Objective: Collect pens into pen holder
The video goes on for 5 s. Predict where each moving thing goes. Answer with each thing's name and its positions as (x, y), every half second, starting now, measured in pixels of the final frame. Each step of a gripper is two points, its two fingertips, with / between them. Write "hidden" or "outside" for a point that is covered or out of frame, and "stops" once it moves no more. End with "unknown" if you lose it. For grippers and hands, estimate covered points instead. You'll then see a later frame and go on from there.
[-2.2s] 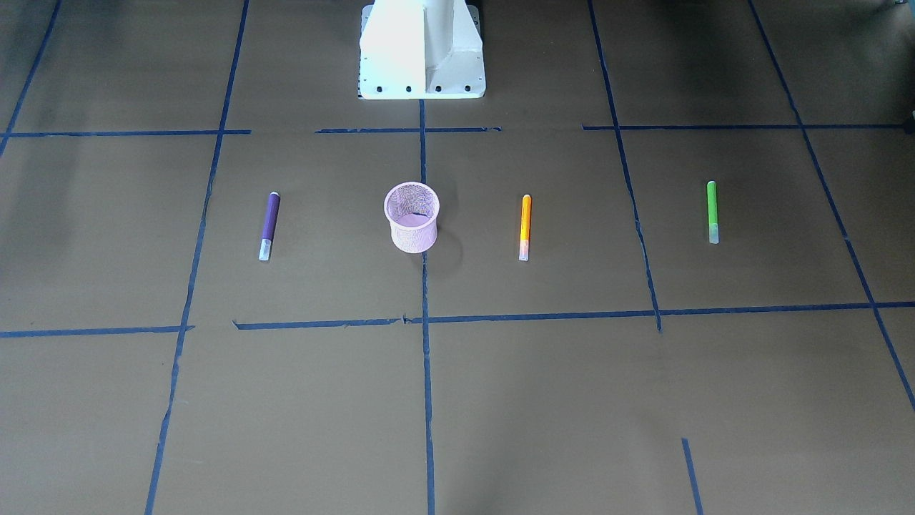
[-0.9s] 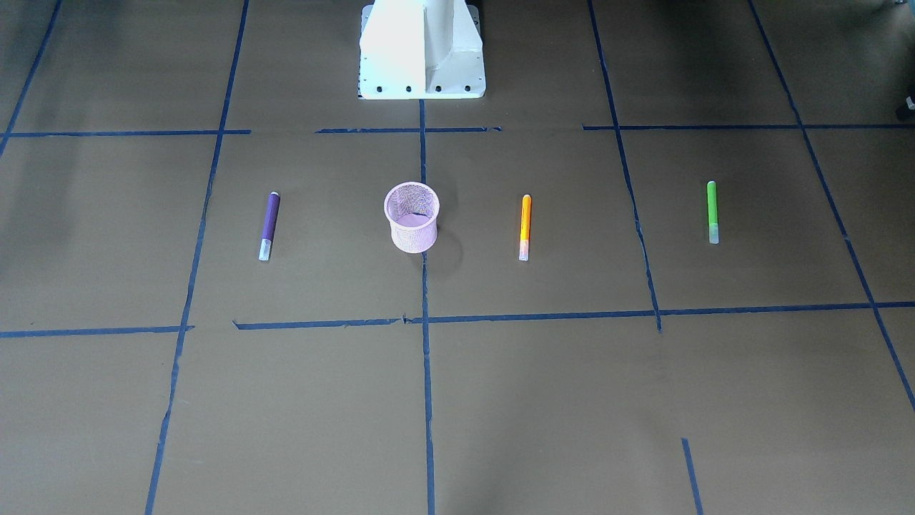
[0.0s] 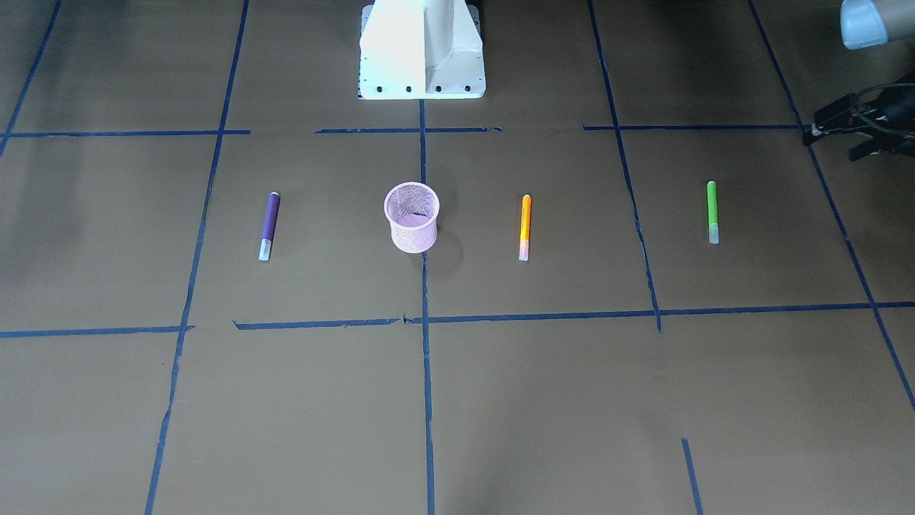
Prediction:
green pen: (712, 212) (712, 212) (712, 212) (712, 212) (712, 212) (712, 212) (712, 212) (712, 212) (682, 205) (608, 187) (535, 170)
robot's left gripper: (851, 154)/(809, 140) (802, 185)/(757, 173) (756, 208)/(711, 199) (730, 211)/(688, 203) (724, 211)/(695, 206) (720, 212)/(698, 208) (717, 212)/(702, 209) (716, 213)/(702, 210) (712, 213)/(704, 211) (684, 205)/(675, 203) (580, 187)/(571, 183)

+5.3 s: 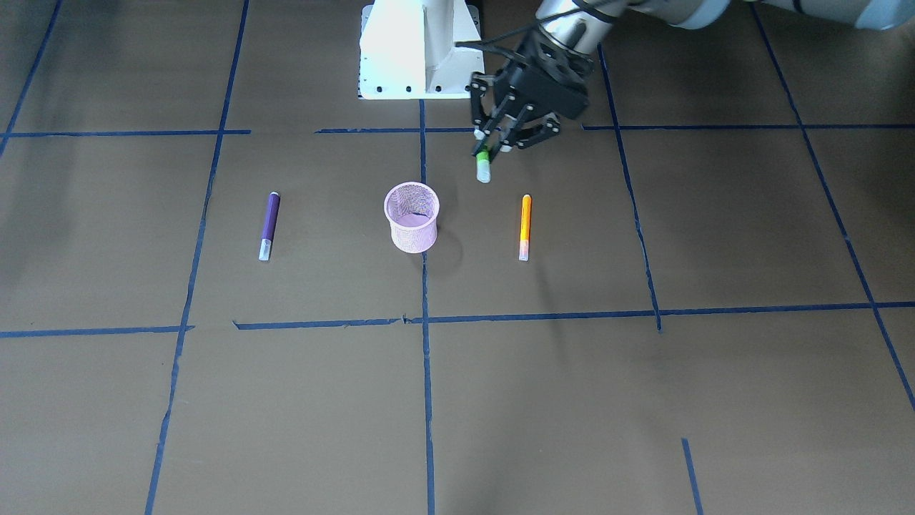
green pen: (483, 157) (447, 176) (411, 195) (410, 202) (412, 209) (413, 216) stops
robot's left gripper: (493, 163)/(483, 158) (420, 159)/(410, 154) (413, 196)/(402, 193) (413, 212)/(403, 210) (419, 208)/(393, 200) (429, 193)/(382, 174) (512, 225)/(466, 207) (645, 250)/(597, 236) (713, 248)/(664, 235) stops

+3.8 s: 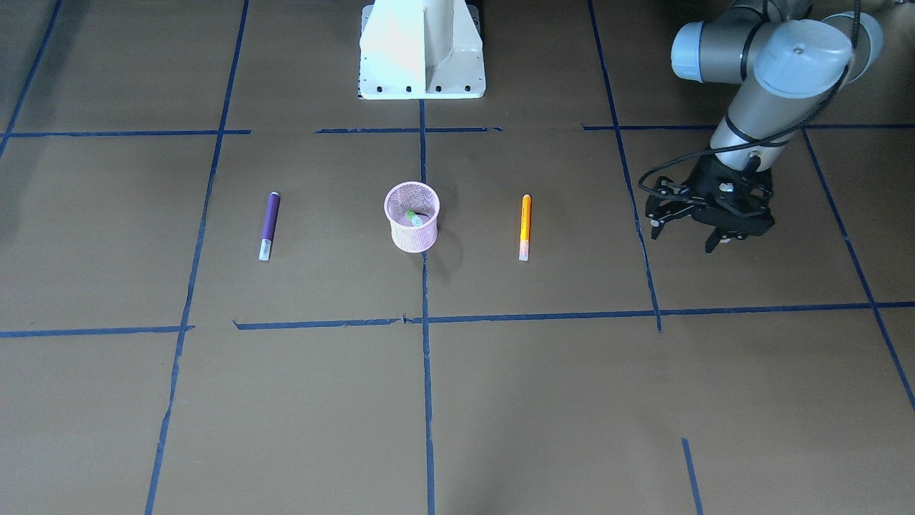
yellow pen: hidden hidden hidden hidden hidden hidden (103, 188) (212, 186) (320, 184) (392, 188) (401, 203)
robot's left gripper: (698, 250)/(649, 238) (718, 246)/(669, 234) (720, 246)/(671, 233) (720, 245)/(671, 233) (721, 245)/(672, 233) (729, 243)/(680, 230) (733, 241)/(683, 228) (735, 239)/(681, 225) (732, 235)/(678, 220) stops
robot's right gripper: outside outside outside outside outside (15, 208)/(6, 211) (122, 188)/(113, 191) (254, 184)/(245, 188) (364, 176)/(355, 179) (403, 190)/(394, 192) (401, 202)/(392, 203)

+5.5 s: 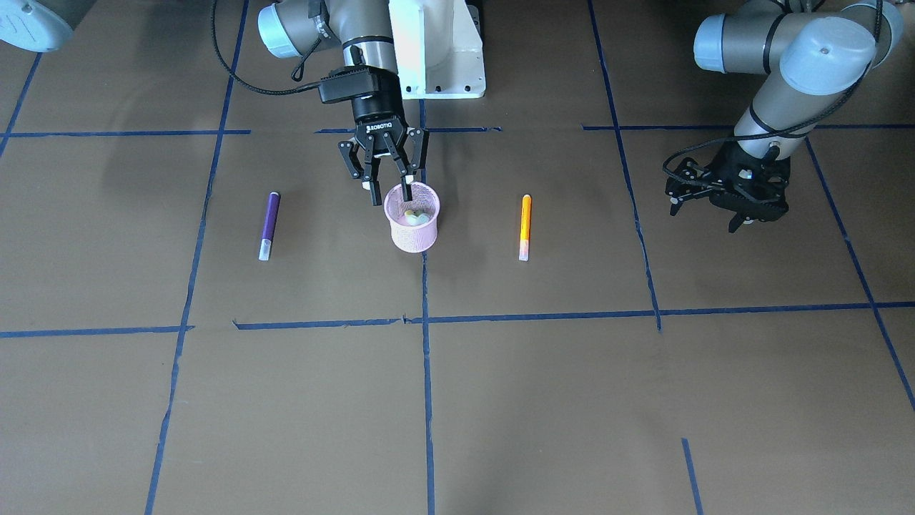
orange pen: (525, 227) (525, 227) (525, 227) (525, 227) (525, 227) (525, 227) (524, 227) (524, 227) (520, 227) (462, 214) (421, 207)
robot's left gripper: (716, 228)/(663, 212) (618, 210)/(572, 192) (565, 193)/(523, 181) (554, 218)/(511, 209) (544, 221)/(509, 215) (542, 229)/(514, 225) (539, 233)/(519, 229) (533, 232)/(523, 230) (521, 229)/(512, 227) (482, 220)/(472, 219) (416, 201)/(406, 198)
robot's right gripper: (417, 192)/(378, 199) (397, 146)/(346, 161) (314, 158)/(263, 168) (261, 165)/(208, 174) (254, 164)/(200, 173) (252, 165)/(198, 173) (252, 165)/(199, 174) (252, 165)/(199, 173) (251, 165)/(198, 173) (246, 166)/(193, 173) (242, 163)/(189, 172)

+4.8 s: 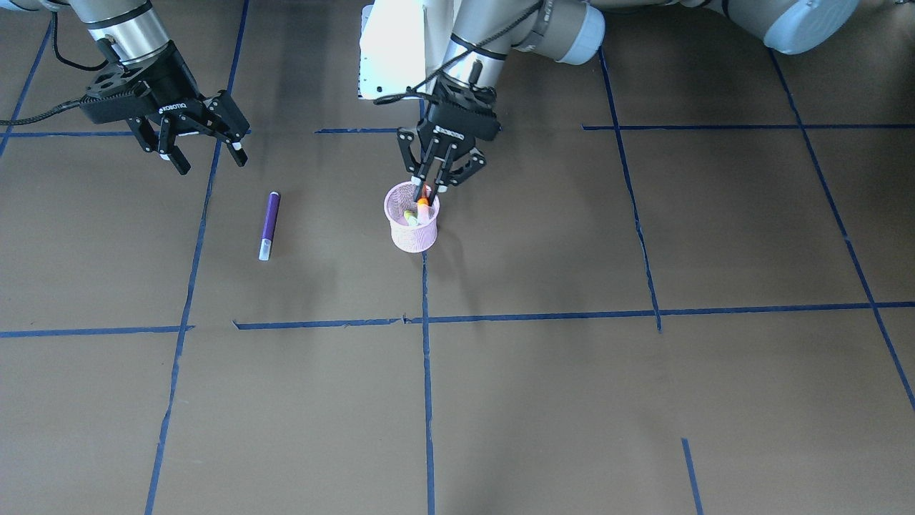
purple pen: (269, 226) (269, 226) (269, 226) (269, 226) (269, 226) (269, 226) (269, 226) (269, 226) (269, 226) (277, 222) (288, 217)
robot's left gripper: (428, 207)/(418, 204) (416, 203)/(405, 200) (418, 210)/(406, 207) (433, 210)/(387, 195) (451, 220)/(399, 201) (529, 259)/(477, 242) (602, 251)/(548, 233) (614, 240)/(559, 222) (617, 238)/(562, 220) stops
robot's right gripper: (243, 164)/(190, 173) (241, 163)/(187, 172) (240, 167)/(187, 175) (242, 171)/(189, 179) (256, 190)/(204, 198) (283, 210)/(232, 213) (289, 223)/(243, 223) (285, 224)/(255, 223) (287, 222)/(258, 222) (282, 223)/(265, 223) (287, 216)/(278, 216)

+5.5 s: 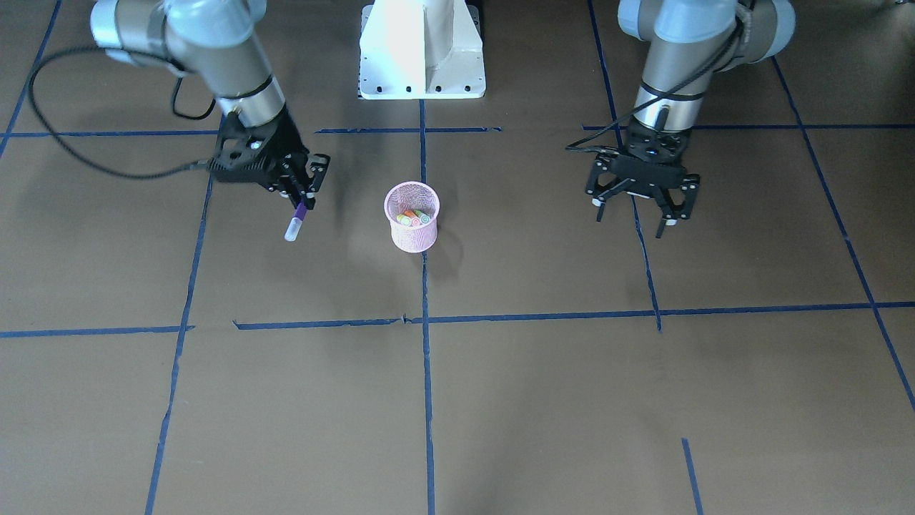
purple pen: (300, 212) (338, 189) (356, 176) (365, 172) (381, 179) (397, 195) (413, 212) stops
robot's left gripper: (660, 237)/(606, 222) (723, 248)/(667, 234) (759, 240)/(703, 225) (764, 237)/(707, 221) (765, 236)/(708, 220) (765, 236)/(708, 220) (766, 236)/(709, 221) (774, 234)/(717, 219) (811, 219)/(754, 207) (885, 198)/(827, 192) (914, 185)/(859, 179)
robot's right gripper: (320, 204)/(311, 204) (363, 191)/(353, 192) (370, 175)/(359, 177) (388, 183)/(377, 184) (394, 186)/(384, 186) (404, 183)/(377, 185) (408, 179)/(368, 183) (336, 221)/(298, 223) (176, 236)/(136, 239) (10, 220)/outside outside

